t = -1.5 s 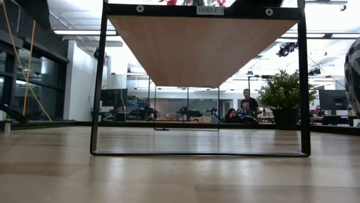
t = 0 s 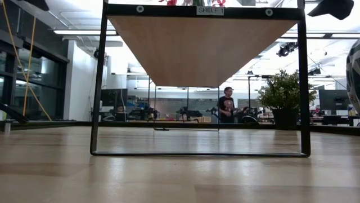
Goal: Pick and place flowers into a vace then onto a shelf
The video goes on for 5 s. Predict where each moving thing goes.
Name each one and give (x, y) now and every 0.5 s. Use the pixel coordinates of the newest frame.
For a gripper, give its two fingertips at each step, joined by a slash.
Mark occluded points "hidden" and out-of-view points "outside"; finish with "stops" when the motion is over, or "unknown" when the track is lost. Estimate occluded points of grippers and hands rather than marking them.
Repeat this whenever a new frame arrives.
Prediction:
robot's left gripper: (65, 21)/outside (70, 24)/outside (73, 26)/outside (77, 24)/outside (78, 30)/outside (85, 34)/(58, 2) (91, 30)/(69, 2) (95, 30)/(79, 5) (96, 27)/(79, 1) (96, 28)/(78, 3) (98, 21)/outside
robot's right gripper: outside/(306, 20) outside/(312, 11) outside/(314, 10) outside/(312, 11) outside/(310, 10) outside/(303, 14) outside/(297, 11) outside/(298, 12) outside/(295, 3) (289, 13)/(282, 31) (289, 13)/(280, 30)

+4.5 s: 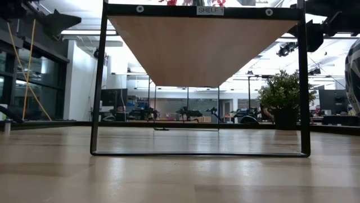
robot's left gripper: (96, 28)/(78, 3) (98, 21)/outside (100, 25)/(76, 0) (101, 36)/(77, 11) (104, 52)/(82, 31) (105, 51)/(85, 33) stops
robot's right gripper: (289, 13)/(282, 31) (289, 13)/(280, 30) (294, 2)/(282, 21) (290, 12)/(278, 30) (286, 23)/(276, 38) (288, 25)/(276, 38) (288, 34)/(276, 50) (287, 39)/(276, 56) stops

